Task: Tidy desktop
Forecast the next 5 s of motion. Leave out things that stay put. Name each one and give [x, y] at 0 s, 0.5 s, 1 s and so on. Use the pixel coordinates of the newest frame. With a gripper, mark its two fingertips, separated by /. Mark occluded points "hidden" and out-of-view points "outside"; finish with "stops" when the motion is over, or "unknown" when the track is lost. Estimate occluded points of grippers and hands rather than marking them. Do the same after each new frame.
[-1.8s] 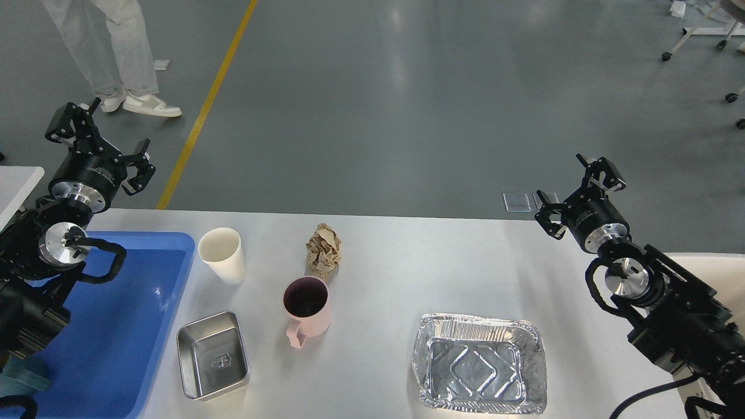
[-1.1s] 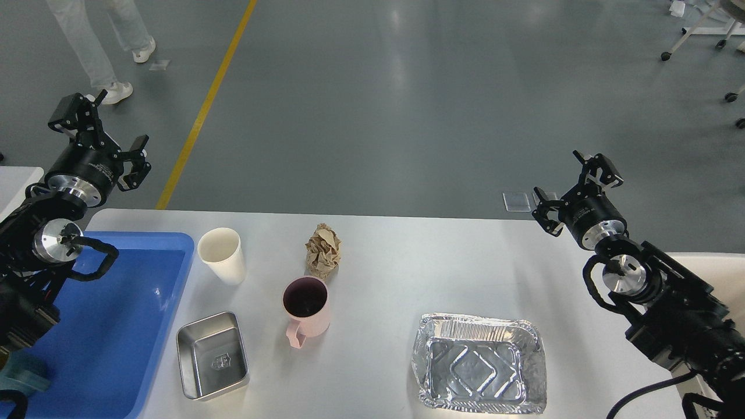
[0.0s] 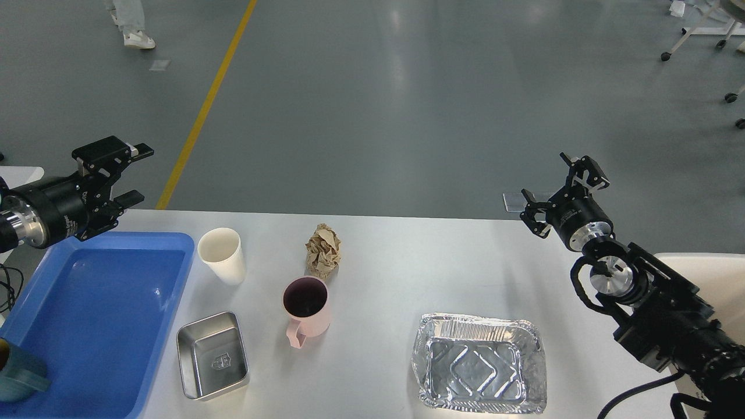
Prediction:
pink mug: [306, 311] [306, 311] [306, 311] [306, 311] [306, 311] [306, 311] [306, 311] [306, 311] [305, 311] [297, 309] [240, 259]
robot's left gripper: [151, 149]/[141, 192] [119, 190]/[87, 217] [82, 236]/[33, 249] [113, 239]/[65, 248] [184, 255]/[146, 268] [242, 270]/[206, 278] [288, 272]/[252, 269] [312, 297]/[286, 291] [289, 299]/[289, 299] [283, 295]/[283, 295] [236, 244]/[236, 244]
robot's right gripper: [559, 152]/[525, 185] [555, 154]/[521, 187] [550, 157]/[516, 190] [540, 155]/[507, 189] [535, 159]/[503, 193] [524, 166]/[495, 201] [526, 167]/[497, 201] [528, 167]/[499, 202] [531, 171]/[502, 206] [529, 171]/[500, 205] [525, 169]/[496, 203]

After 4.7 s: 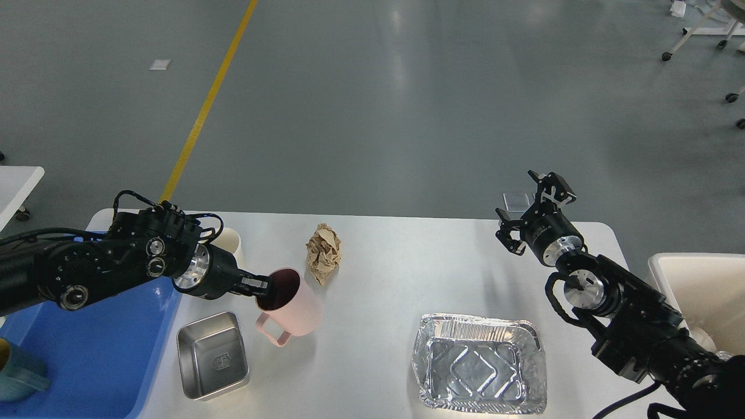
pink mug: [290, 306] [199, 220] [101, 169] [31, 170] [18, 225] [43, 295] [68, 364] [78, 377] [87, 371] stops
robot's left gripper: [266, 286]/[266, 286] [186, 196]/[186, 196] [63, 161]/[63, 161] outside outside outside [39, 363]/[39, 363] [55, 372]/[46, 374] [70, 350]/[28, 369] [77, 318]/[41, 343] [32, 195]/[7, 229]

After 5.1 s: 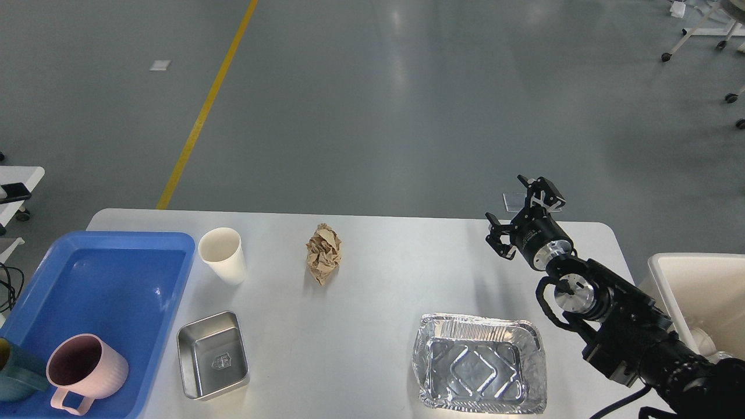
small steel container: [212, 355] [212, 355] [212, 355] [212, 355] [212, 355] [212, 355] [212, 355] [212, 355] [211, 355] [216, 354] [189, 305]
robot's left gripper: [27, 183]/[3, 217] [24, 175]/outside [107, 238]/[81, 270] [134, 302]/[106, 331] [164, 314]/[138, 341] [179, 331]/[160, 351] [182, 355]/[168, 369] [186, 356]/[178, 364] [189, 371]/[189, 371] [192, 370]/[192, 370] [169, 328]/[169, 328]

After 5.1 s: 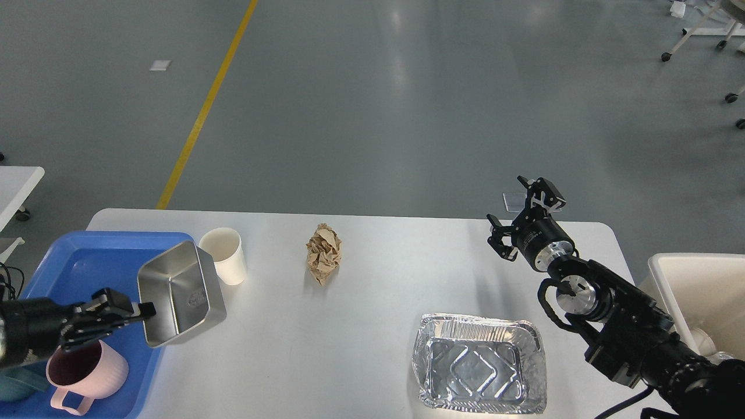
small steel container: [182, 293] [77, 192] [10, 173] [15, 229] [52, 269] [71, 283] [83, 291] [97, 296] stops
robot's left gripper: [148, 301]/[148, 301] [23, 182]/[23, 182] outside outside [35, 298]/[35, 298] [50, 304]/[50, 304] [64, 323]/[61, 328] [70, 302]/[56, 323] [77, 259]/[61, 302] [61, 198]/[63, 245] [70, 117]/[87, 169]

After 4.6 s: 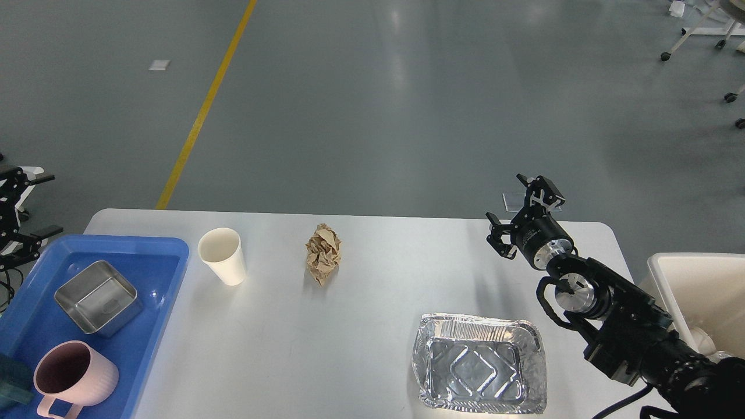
robot's left gripper: [51, 176]/[58, 224] [90, 113]/[106, 165] [101, 123]/[119, 172] [31, 132]/[75, 178] [12, 140]/[68, 178] [20, 141]/[76, 179] [28, 145]/[82, 183] [29, 150]/[82, 188] [27, 156]/[79, 194] stops
robot's right gripper: [516, 174]/[489, 209] [511, 170]/[486, 206] [492, 172]/[474, 211] [480, 201]/[487, 239] [547, 196]/[560, 231] [589, 228]/[610, 249] [594, 266]/[624, 271] [552, 294]/[583, 293] [523, 326]/[555, 317] [520, 351]/[547, 339] [513, 343]/[536, 335]

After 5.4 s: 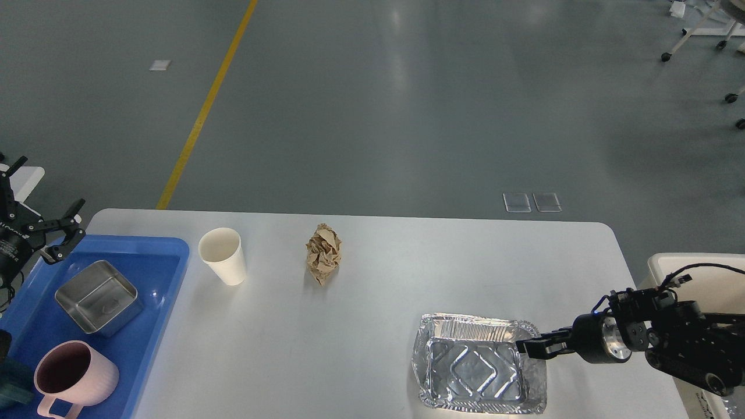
aluminium foil tray: [480, 363] [480, 374] [478, 356] [481, 314] [444, 242] [419, 246] [405, 254] [407, 260] [410, 266] [407, 271] [407, 273]
robot's left gripper: [30, 160]/[81, 199] [30, 160]/[81, 199] [30, 162]/[81, 200] [29, 161]/[80, 200] [27, 162]/[78, 201] [13, 145]/[61, 185] [41, 148]/[75, 190] [99, 190]/[85, 227] [22, 199]/outside outside [40, 180]/outside
robot's right gripper: [514, 345]/[527, 340] [515, 348]/[515, 348] [513, 340]/[513, 340] [517, 280]/[517, 280] [485, 216]/[485, 216] [448, 227]/[448, 227] [448, 227]/[448, 227] [451, 228]/[451, 228] [453, 239]/[453, 239] stops

